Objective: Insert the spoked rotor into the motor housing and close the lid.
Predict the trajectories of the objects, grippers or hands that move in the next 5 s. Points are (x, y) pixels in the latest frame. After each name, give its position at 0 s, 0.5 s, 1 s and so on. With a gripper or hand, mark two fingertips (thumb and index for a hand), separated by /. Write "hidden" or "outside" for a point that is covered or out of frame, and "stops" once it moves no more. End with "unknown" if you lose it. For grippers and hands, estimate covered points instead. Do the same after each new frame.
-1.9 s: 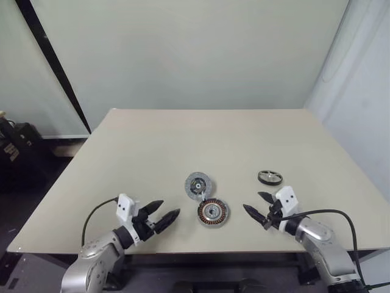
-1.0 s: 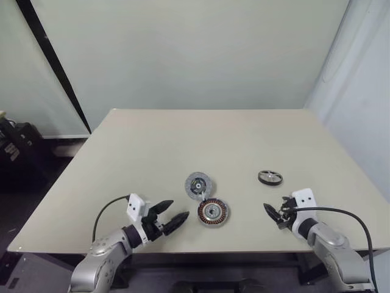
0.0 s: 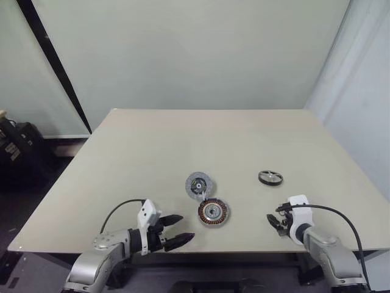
left gripper: (183, 217)/(195, 234) (186, 219)/(197, 239) (185, 217)/(196, 238) (180, 210)/(192, 230) (176, 207)/(189, 226) stops
right gripper: (266, 214)/(280, 207) (274, 212)/(280, 209) (269, 211)/(272, 209) (236, 206)/(238, 204) (211, 206)/(214, 203) (208, 208)/(210, 206) (207, 210)/(210, 208) stops

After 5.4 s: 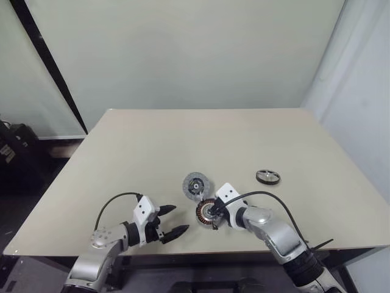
right gripper: (209, 212)/(211, 208) (208, 212)/(210, 209) (207, 213)/(209, 209) (207, 211)/(209, 207) (208, 211)/(210, 208) (213, 197)/(216, 195) (233, 180)/(237, 179) (260, 170)/(265, 168) (268, 163)/(274, 161) (275, 166)/(280, 165) (273, 170)/(277, 170)
human hand: outside outside outside outside outside outside outside (10, 228)/(2, 190) outside (9, 244)/(2, 210) (7, 248)/(4, 213)

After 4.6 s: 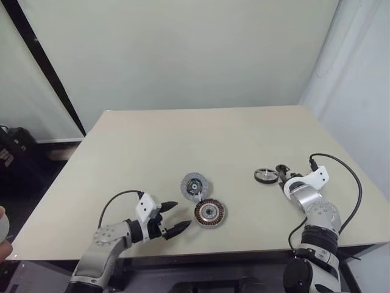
spoked rotor: (266, 176) (265, 176) (262, 176) (257, 173) (239, 175) (211, 196) (208, 207) (205, 210) stops
left gripper: (178, 203)/(191, 221) (178, 203)/(191, 221) (178, 204)/(191, 222) (176, 204)/(190, 223) (172, 203)/(186, 221) (167, 205)/(182, 222) (168, 206)/(182, 223) (169, 206)/(183, 223) stops
right gripper: (277, 167)/(281, 167) (272, 171)/(276, 170) (265, 174)/(271, 171) (262, 177)/(271, 170) (246, 179)/(255, 175) (220, 198)/(224, 199) (215, 209)/(219, 210) (214, 211)/(217, 212) (211, 212)/(215, 213) (207, 210)/(210, 212) (207, 208)/(212, 204)

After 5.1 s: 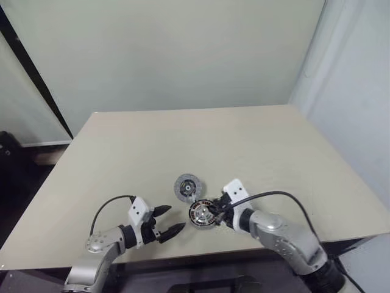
spoked rotor: (203, 212) (203, 212) (205, 213) (205, 213) (205, 212) (205, 212) (208, 209) (201, 214) (194, 217) (192, 217) (191, 217)
motor housing with copper coils: (204, 214) (204, 214) (206, 214) (206, 214) (206, 214) (206, 214) (209, 211) (201, 215) (194, 219) stops
round grey motor lid: (188, 188) (188, 188) (191, 188) (191, 188) (191, 188) (191, 188) (205, 181) (210, 188) (211, 191) stops
left gripper: (172, 206)/(186, 223) (171, 205)/(186, 222) (172, 205)/(186, 222) (169, 209)/(180, 225) (168, 228)/(171, 231) (168, 228)/(171, 231) (169, 227)/(172, 230) (167, 222)/(171, 225) (163, 216)/(167, 219) (160, 213)/(163, 216) (159, 212)/(163, 214)
right gripper: (208, 208)/(213, 201) (205, 212)/(210, 209) (204, 203)/(213, 188) (222, 230)/(222, 202) (214, 228)/(216, 204) (210, 226)/(213, 205) (211, 224)/(212, 199) (197, 227)/(203, 203) (186, 231)/(197, 205) (180, 234)/(194, 204) (201, 246)/(203, 203)

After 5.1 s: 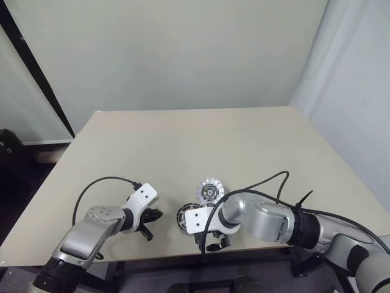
spoked rotor: (191, 217) (191, 217) (193, 213) (196, 211) (195, 218) (195, 220) (195, 221) (195, 221) (195, 221) hidden hidden
round grey motor lid: (210, 192) (211, 192) hidden hidden hidden hidden (225, 212) (225, 211) (219, 210) (205, 215) (195, 219)
left gripper: (159, 212)/(163, 214) (159, 212)/(163, 215) (160, 213)/(164, 215) (161, 213)/(164, 215) (160, 211)/(163, 214) (161, 212)/(164, 214) (167, 215)/(170, 217) stops
right gripper: (206, 248)/(205, 203) (207, 244)/(206, 203) (202, 234)/(202, 200) (197, 227)/(199, 199) (197, 233)/(197, 206) (198, 232)/(195, 204) (211, 219)/(211, 184) (245, 191)/(248, 169) (221, 218)/(217, 205) (206, 221)/(209, 202) (191, 225)/(201, 201)

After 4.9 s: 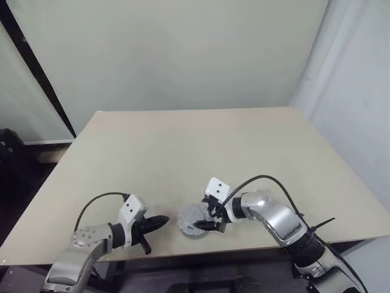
left gripper: (167, 217)/(169, 218) (165, 219)/(167, 220) (164, 219)/(167, 220) (164, 219)/(167, 220) (165, 219)/(168, 220) (167, 219)/(170, 220) (170, 219)/(172, 220) (182, 219)/(184, 220) stops
right gripper: (193, 224)/(202, 200) (188, 226)/(198, 204) (188, 227)/(198, 206) (187, 227)/(196, 208) (185, 226)/(194, 209) (185, 226)/(193, 208) (185, 227)/(194, 209) (186, 227)/(194, 209) (188, 211)/(203, 193) (213, 214)/(216, 215) (203, 213)/(214, 223)

